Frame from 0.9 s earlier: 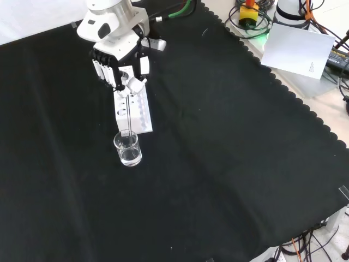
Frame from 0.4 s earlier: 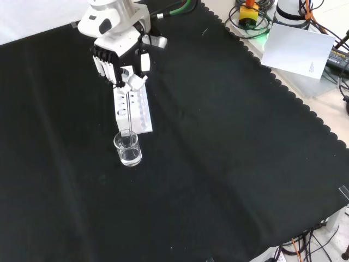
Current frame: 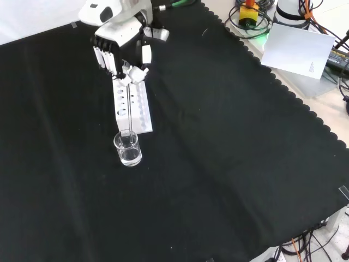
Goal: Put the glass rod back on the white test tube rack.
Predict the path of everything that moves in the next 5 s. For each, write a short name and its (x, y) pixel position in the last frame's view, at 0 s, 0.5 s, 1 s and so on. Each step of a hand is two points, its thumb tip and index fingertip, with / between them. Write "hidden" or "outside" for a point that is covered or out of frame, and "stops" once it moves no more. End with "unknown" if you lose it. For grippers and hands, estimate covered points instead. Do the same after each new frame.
glass rod: (130, 111) (130, 99) (129, 87) (118, 73) (107, 58) (105, 45) (105, 34) (106, 29) (110, 30) (115, 32) (115, 35)
white robot hand: (133, 80)/(126, 82) (135, 66)/(127, 68) (133, 54)/(124, 55) (121, 38)/(112, 38) (110, 23)/(101, 23) (107, 12)/(97, 10) (107, 2)/(97, 0) (108, 0)/(98, 0) (113, 0)/(103, 0) (118, 1)/(108, 0) (117, 4)/(108, 2)

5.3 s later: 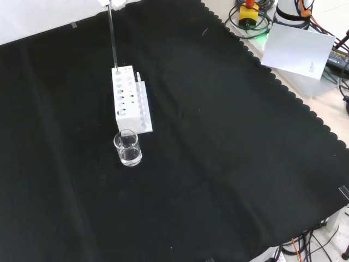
glass rod: (113, 37) (112, 41) (112, 44) (113, 48) (114, 54) (115, 62) (116, 66) (117, 68) (118, 70) (118, 72) (118, 73)
white robot hand: (115, 6)/(106, 3) (112, 10)/(103, 8) (112, 13)/(104, 11) (113, 17)/(104, 16) (114, 23)/(105, 22) (115, 31)/(106, 30) (115, 35)/(106, 35) (116, 38)/(108, 38) (117, 40)/(109, 40) (118, 43)/(110, 43) (119, 39)/(98, 41)

